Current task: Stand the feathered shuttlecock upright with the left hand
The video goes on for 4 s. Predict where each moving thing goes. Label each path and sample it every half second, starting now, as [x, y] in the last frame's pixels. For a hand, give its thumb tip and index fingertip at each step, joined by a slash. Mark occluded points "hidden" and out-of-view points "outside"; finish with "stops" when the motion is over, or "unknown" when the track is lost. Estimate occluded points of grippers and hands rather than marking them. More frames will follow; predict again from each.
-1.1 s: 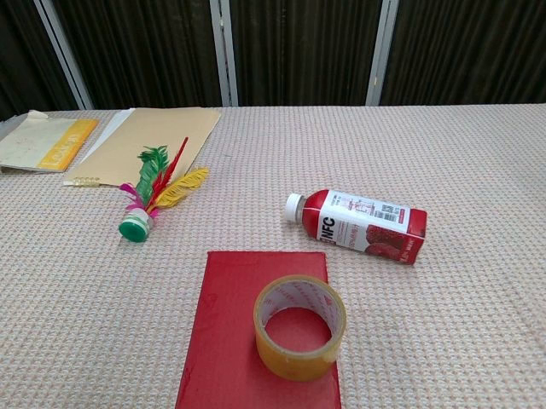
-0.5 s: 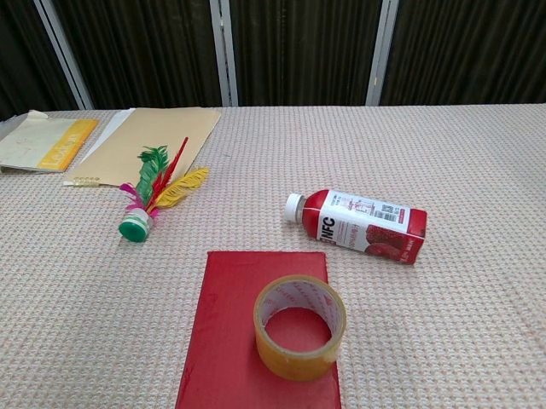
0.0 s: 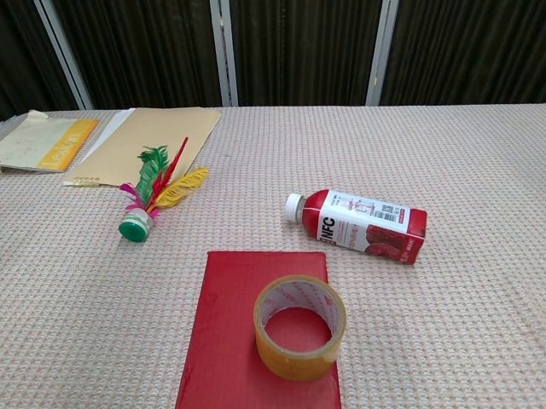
colorful feathered shuttlecock: [159, 193] [159, 193] [159, 193] [159, 193] [159, 193] [166, 187] [171, 169] [171, 170] [131, 213]
left robot hand: outside [46, 146]/[29, 129] [84, 140]/[62, 140] [138, 163]/[113, 158] [169, 177]/[141, 168] [195, 178]/[166, 160] [187, 149]/[178, 145] [184, 141]/[180, 145] [89, 148]/[98, 164]

